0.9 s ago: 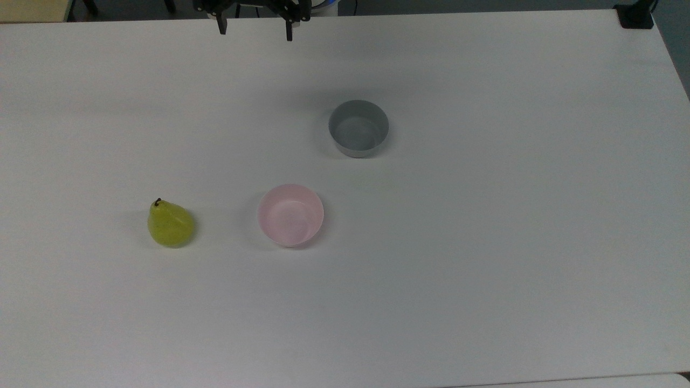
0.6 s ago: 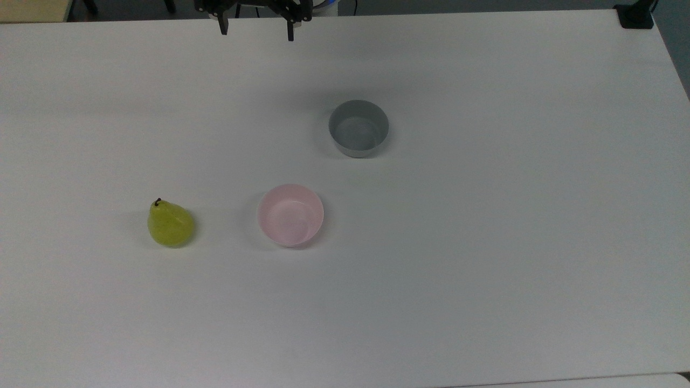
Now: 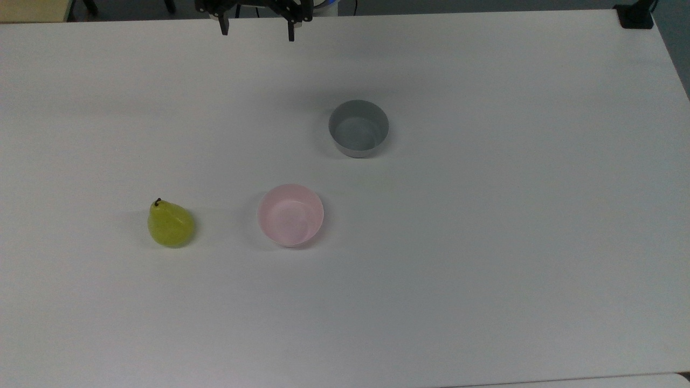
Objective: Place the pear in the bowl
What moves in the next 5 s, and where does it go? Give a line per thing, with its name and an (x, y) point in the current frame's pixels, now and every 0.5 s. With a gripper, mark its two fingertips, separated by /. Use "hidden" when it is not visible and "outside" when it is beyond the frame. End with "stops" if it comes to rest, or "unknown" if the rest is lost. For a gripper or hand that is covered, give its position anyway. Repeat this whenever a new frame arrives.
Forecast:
green pear: (170, 223) (170, 223) (170, 223) (170, 223) (170, 223) (170, 223) (170, 223) (167, 224) (166, 224) (157, 220) (172, 202)
gripper: (229, 31)/(289, 37) (226, 36)/(286, 38) (201, 60)/(262, 61) (150, 112)/(209, 116) (136, 164)/(191, 169) (138, 194)/(190, 199) (142, 214)/(192, 219) (143, 218)/(192, 222) (146, 220)/(187, 224) (138, 220)/(180, 224) (141, 197)/(187, 200)

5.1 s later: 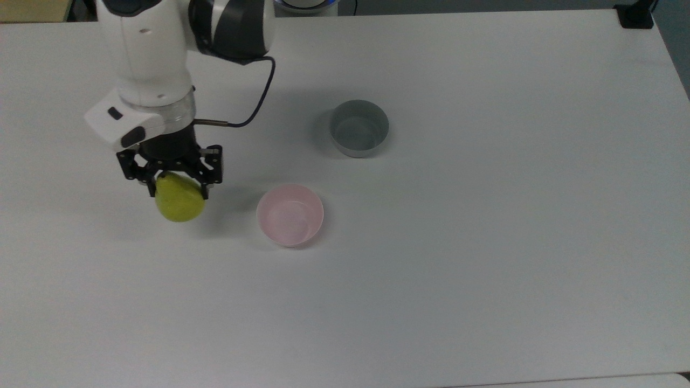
green pear: (179, 196) (262, 192) (290, 191) (291, 199) (292, 207) (292, 208) stops
gripper: (158, 193)/(204, 195) (247, 189)/(292, 188) (270, 189)/(314, 188) (269, 196)/(310, 194) (270, 204)/(311, 203) (270, 207)/(311, 205) (268, 206)/(312, 205) (267, 207)/(313, 205) (254, 170)/(309, 173) (252, 75)/(312, 81) (254, 19)/(315, 25)

